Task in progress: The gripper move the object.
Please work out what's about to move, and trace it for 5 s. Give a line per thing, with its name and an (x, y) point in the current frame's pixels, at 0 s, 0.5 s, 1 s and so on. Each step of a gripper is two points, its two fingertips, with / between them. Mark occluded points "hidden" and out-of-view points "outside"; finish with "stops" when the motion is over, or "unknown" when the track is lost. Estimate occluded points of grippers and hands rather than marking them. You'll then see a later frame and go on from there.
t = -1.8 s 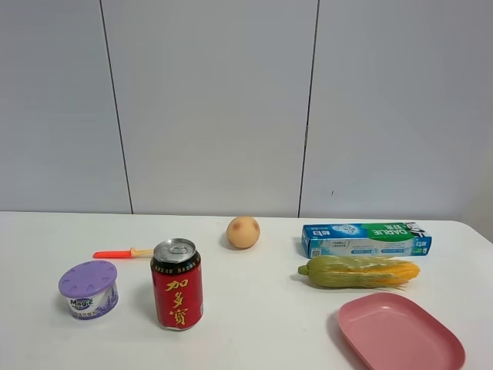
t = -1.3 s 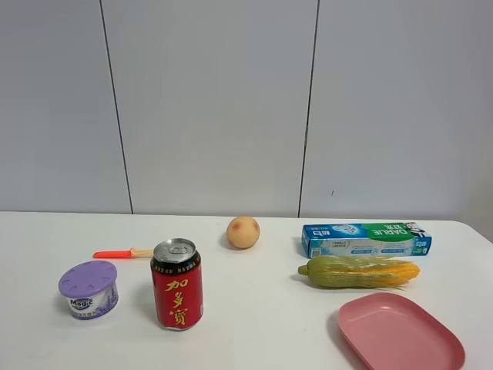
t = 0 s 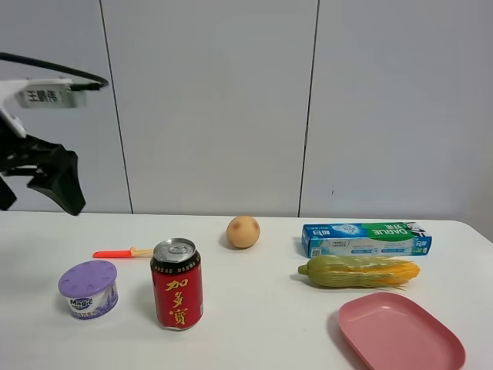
small tub with purple lid: (89, 290) (89, 290) (89, 290) (88, 289) (87, 288) (86, 287) (83, 260) (80, 226) (90, 161) (206, 164) (259, 245)
black robot gripper: (76, 214)/(5, 210) (89, 245)/(33, 234) (101, 276)/(60, 258) (105, 294)/(73, 272) (103, 305)/(76, 279) (101, 315)/(78, 286) (97, 288)/(75, 263) (94, 252)/(72, 231) (110, 193)/(78, 178) (227, 198)/(197, 182) (273, 277)/(252, 251)

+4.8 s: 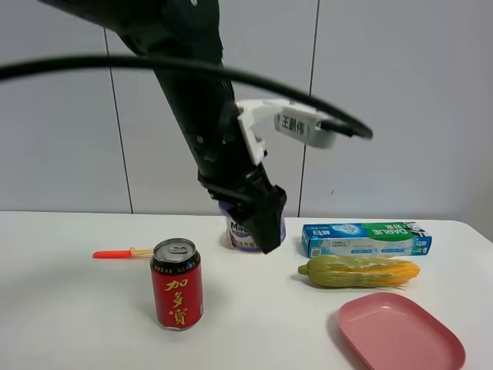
small tub with purple lid: (253, 222) (268, 279) (269, 287) (270, 296) (270, 301) stops
black robot gripper: (269, 252)/(246, 230) (278, 312)/(260, 281) (284, 318)/(260, 282) (290, 323)/(260, 283) (280, 251)/(241, 214) outside outside outside outside outside outside

